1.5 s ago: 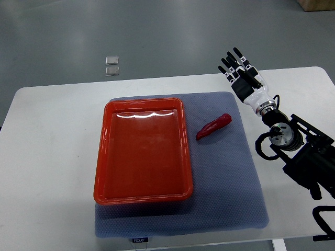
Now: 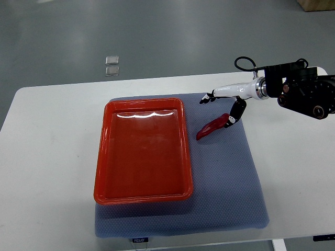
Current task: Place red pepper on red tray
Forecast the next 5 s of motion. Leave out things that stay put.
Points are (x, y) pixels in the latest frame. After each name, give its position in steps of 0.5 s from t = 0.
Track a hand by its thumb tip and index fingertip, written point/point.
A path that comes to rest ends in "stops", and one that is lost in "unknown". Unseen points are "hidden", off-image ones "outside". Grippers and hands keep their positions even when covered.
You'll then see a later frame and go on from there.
red pepper: (214, 126) (214, 126) (215, 124) (215, 123) (216, 121) (194, 104) (145, 122) (144, 141) (145, 149) stops
white and black robot hand: (227, 126)/(203, 102) (225, 133)/(202, 108) (224, 131)/(206, 110) (224, 128)/(209, 112) (224, 126)/(213, 113) (203, 110)/(191, 97) (153, 128)/(142, 114) (152, 147)/(141, 133) (153, 150)/(133, 125) (163, 88)/(153, 55) (258, 76)/(234, 38)

